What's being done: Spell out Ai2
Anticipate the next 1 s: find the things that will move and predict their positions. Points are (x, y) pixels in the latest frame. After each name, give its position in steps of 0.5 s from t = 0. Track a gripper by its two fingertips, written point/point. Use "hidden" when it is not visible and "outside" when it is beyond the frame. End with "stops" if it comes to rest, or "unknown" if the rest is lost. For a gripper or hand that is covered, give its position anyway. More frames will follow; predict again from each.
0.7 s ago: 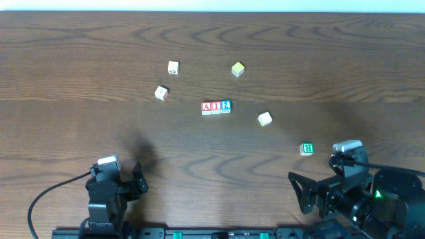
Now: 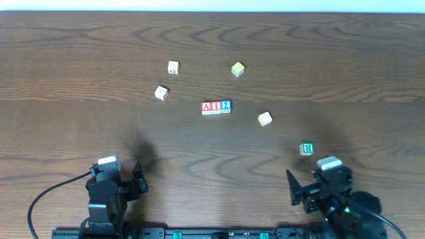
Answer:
robot's right gripper: (290, 171)/(326, 160) (281, 176)/(313, 166) (281, 176)/(313, 166)

